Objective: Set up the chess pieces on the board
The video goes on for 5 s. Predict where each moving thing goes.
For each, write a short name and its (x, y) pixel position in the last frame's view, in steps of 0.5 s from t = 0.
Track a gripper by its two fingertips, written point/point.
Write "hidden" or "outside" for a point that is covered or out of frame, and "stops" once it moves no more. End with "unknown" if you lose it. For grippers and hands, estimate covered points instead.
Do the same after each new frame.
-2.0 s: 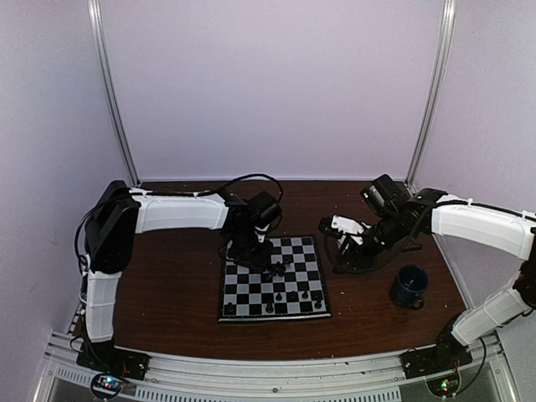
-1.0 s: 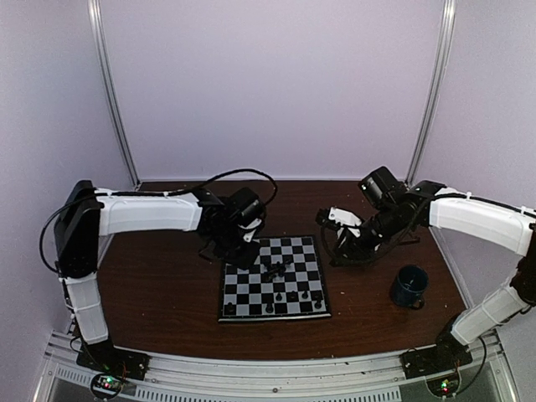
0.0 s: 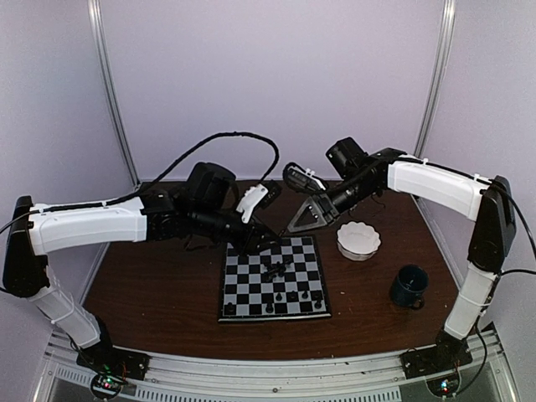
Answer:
black chess bishop: (282, 234) (285, 237) (285, 239) (286, 242) (295, 248) (295, 279) (295, 305) stops
robot's left gripper: (277, 239)/(281, 243) (280, 240)/(283, 244) (280, 240)/(284, 244) (277, 237)/(284, 245) (237, 214)/(250, 226) (192, 196)/(206, 200) (195, 203)/(207, 206) (196, 202)/(208, 204) (196, 202)/(209, 204) (197, 202)/(209, 204) (201, 205)/(213, 208)
robot's right gripper: (289, 230)/(292, 232) (282, 230)/(284, 233) (280, 235)/(281, 236) (282, 238)/(283, 238) (303, 245)/(303, 243) (299, 298)/(299, 296) (296, 307)/(296, 304) (294, 307)/(294, 305) (293, 307)/(293, 304) (293, 310)/(292, 304) (298, 297)/(296, 286)

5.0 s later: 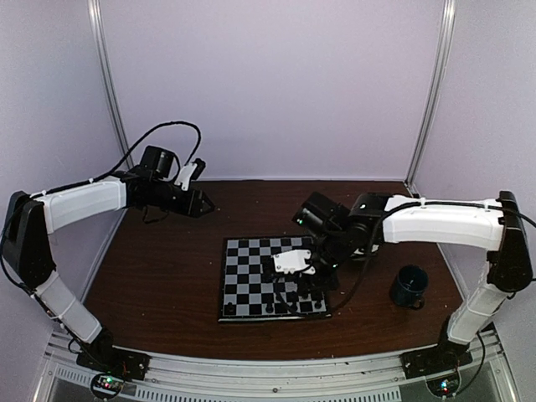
black chess bishop: hidden (286, 263) (286, 263) (286, 263) (286, 263) (286, 263) (286, 263) (286, 263) (288, 263) (289, 256) (281, 242)
robot's left gripper: (203, 206)/(215, 209) (245, 240)/(257, 248) (257, 259)/(269, 268) (264, 259)/(274, 264) (252, 265)/(265, 272) (238, 249)/(252, 254) (234, 246)/(248, 250) (230, 248)/(245, 252) (229, 249)/(243, 252) (244, 250)/(257, 251) (264, 240)/(273, 240)
robot's right gripper: (299, 294)/(297, 282) (344, 259)/(347, 249) (344, 253)/(348, 243) (344, 253)/(348, 243) (335, 260)/(337, 250) (302, 258)/(303, 244) (295, 266)/(293, 252) (293, 269)/(290, 257) (291, 267)/(290, 263) (295, 260)/(295, 257) (288, 247)/(289, 244)

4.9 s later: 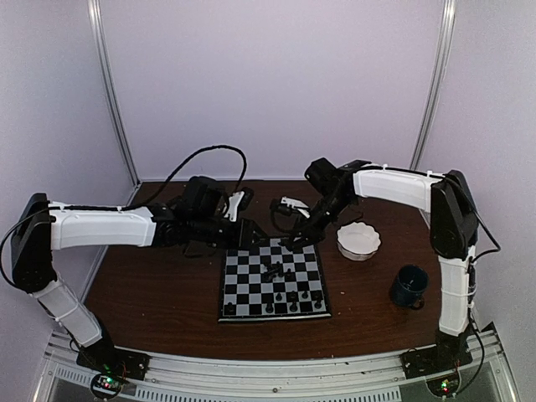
black chess bishop: (282, 243) (279, 241) (279, 241) (280, 242) (279, 249) (259, 286) (251, 302) (253, 305) stops
robot's left gripper: (259, 240)/(269, 240) (270, 247)/(278, 246) (278, 245)/(285, 243) (282, 244)/(285, 243) (281, 244)/(283, 244) (256, 277)/(258, 279) (248, 300)/(250, 302) (252, 303)/(254, 305) (254, 303)/(256, 305) stops
robot's right gripper: (289, 249)/(289, 246) (287, 244)/(288, 242) (288, 246)/(288, 244) (288, 247)/(289, 245) (300, 244)/(300, 237) (343, 239)/(345, 232) stops

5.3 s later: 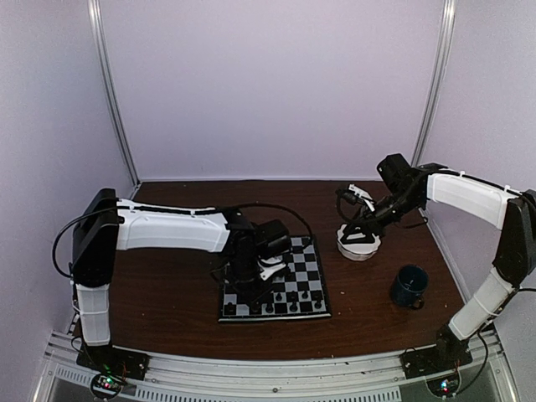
black chess pawn: (288, 273) (288, 273) (288, 273) (288, 273) (288, 273) (286, 272) (282, 271) (267, 286) (266, 294) stops
robot's left gripper: (252, 302)/(259, 308) (241, 260)/(252, 269) (223, 232)/(237, 235) stops
robot's right gripper: (342, 242)/(344, 234) (331, 248)/(332, 238) (300, 272)/(300, 262) (293, 272)/(293, 262) (290, 275)/(290, 268) (289, 274)/(289, 270) (280, 271)/(280, 269) (264, 290)/(263, 288) (268, 296)/(267, 294) (268, 299)/(268, 295) (268, 296)/(267, 289)

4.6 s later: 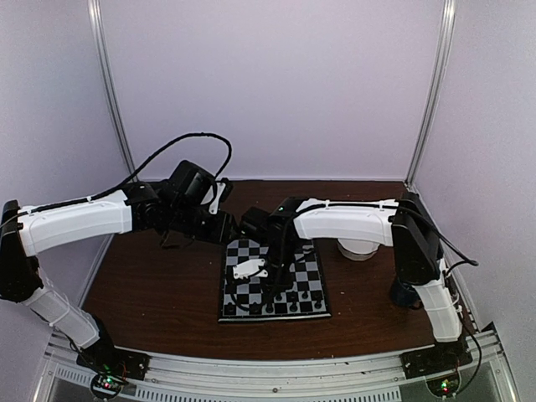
black chess pawn: hidden hidden (278, 266) (278, 266) (278, 266) (278, 265) (272, 267) (259, 278) (255, 286) (255, 294) (255, 295)
robot's left gripper: (226, 232)/(239, 234) (226, 232)/(239, 234) (225, 232)/(239, 235) (225, 233)/(239, 235) (225, 235)/(239, 237) (225, 235)/(239, 237) (223, 233)/(237, 235) (209, 228)/(224, 230) (188, 222)/(203, 223) (168, 217)/(184, 216) (167, 219)/(184, 218)
robot's right gripper: (268, 299)/(268, 295) (267, 286)/(266, 278) (285, 249)/(287, 241) (278, 260)/(280, 254) (278, 263)/(280, 257) (279, 263)/(280, 262) (279, 249)/(279, 247) (255, 282)/(255, 280) (254, 290)/(254, 288) (255, 295)/(255, 292) (255, 295)/(255, 293)

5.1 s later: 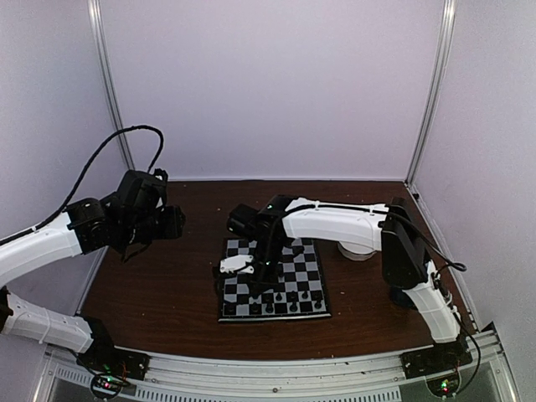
black chess pawn: hidden hidden (271, 275) (271, 275) (271, 275) (271, 275) (269, 276) (251, 286) (241, 293) stops
robot's left gripper: (167, 219)/(184, 218) (167, 219)/(184, 218) (170, 221)/(187, 221) (185, 225)/(201, 226) (189, 226)/(205, 227) (189, 226)/(205, 227) (189, 227)/(205, 228) (188, 258)/(202, 258) (170, 251)/(184, 249) stops
robot's right gripper: (255, 296)/(255, 293) (255, 299)/(255, 294) (255, 286)/(255, 277) (288, 258)/(289, 250) (282, 272)/(283, 264) (281, 272)/(282, 268) (282, 269)/(282, 267) (255, 271)/(255, 268) (245, 297)/(245, 294) stops

